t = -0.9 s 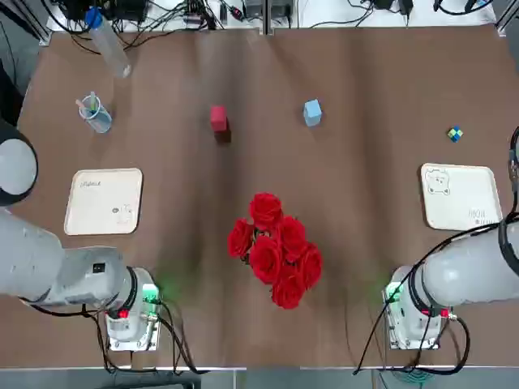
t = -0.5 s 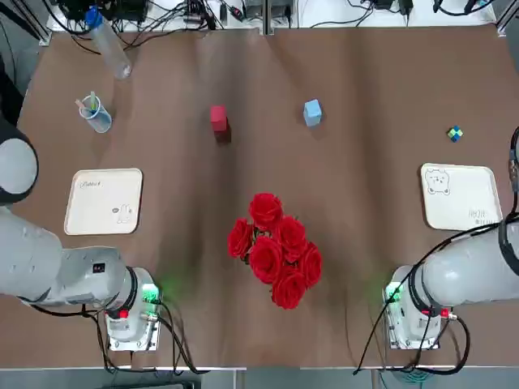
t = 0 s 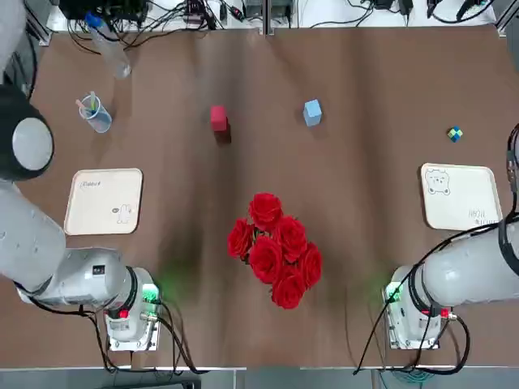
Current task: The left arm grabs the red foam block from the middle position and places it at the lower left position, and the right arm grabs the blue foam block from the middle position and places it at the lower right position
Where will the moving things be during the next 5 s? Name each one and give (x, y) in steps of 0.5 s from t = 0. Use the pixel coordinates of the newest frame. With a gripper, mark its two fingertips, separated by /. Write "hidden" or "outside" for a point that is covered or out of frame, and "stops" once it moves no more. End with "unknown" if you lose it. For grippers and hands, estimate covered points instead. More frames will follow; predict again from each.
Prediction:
red foam block: (218, 118) (218, 118) (218, 118) (218, 118) (218, 118) (219, 119) (205, 104) (160, 98) (116, 112) (100, 145) (88, 174)
blue foam block: (312, 113) (312, 113) (312, 113) (312, 113) (312, 113) (312, 113) (312, 113) (314, 113) (331, 97) (370, 57) (412, 31)
left gripper: (88, 24)/(118, 20) (154, 58)/(181, 53) (192, 87)/(216, 83) (205, 108)/(228, 105) (207, 116)/(230, 114) (209, 118)/(229, 116) (195, 103)/(215, 100) (150, 96)/(170, 93) (106, 111)/(126, 107) (90, 144)/(110, 140) (77, 172)/(98, 169)
right gripper: (429, 17)/(458, 18) (371, 41)/(396, 40) (329, 69)/(352, 67) (305, 96)/(327, 92) (302, 103)/(324, 99) (301, 107)/(323, 103) (301, 112)/(323, 108) (304, 113)/(324, 108) (323, 95)/(341, 91) (361, 54)/(382, 51) (403, 25)/(426, 24)

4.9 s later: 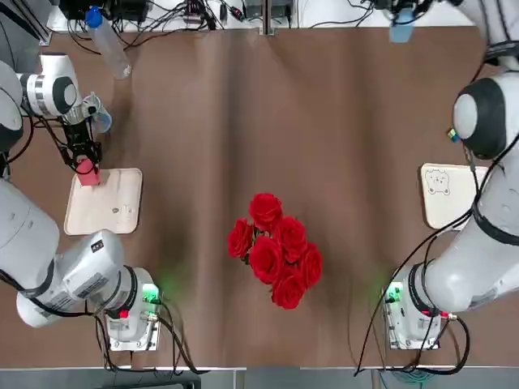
red foam block: (88, 172) (90, 183) stops
blue foam block: (401, 26) (457, 52) (478, 91) (485, 130) (487, 157) (491, 175) (485, 183) stops
left gripper: (77, 171)/(97, 167) (76, 178)/(100, 175) (67, 150)/(93, 147) (63, 97)/(91, 94) (74, 43)/(104, 39) (86, 30)/(116, 25) (87, 30)/(117, 25) (86, 30)/(116, 25) stops
right gripper: (392, 20)/(414, 19) (448, 45)/(470, 44) (470, 85)/(491, 83) (478, 124)/(497, 123) (480, 153)/(499, 151) (484, 172)/(502, 169) (478, 181)/(497, 177) (477, 177)/(499, 174) (476, 107)/(499, 99) (452, 42)/(478, 34) outside

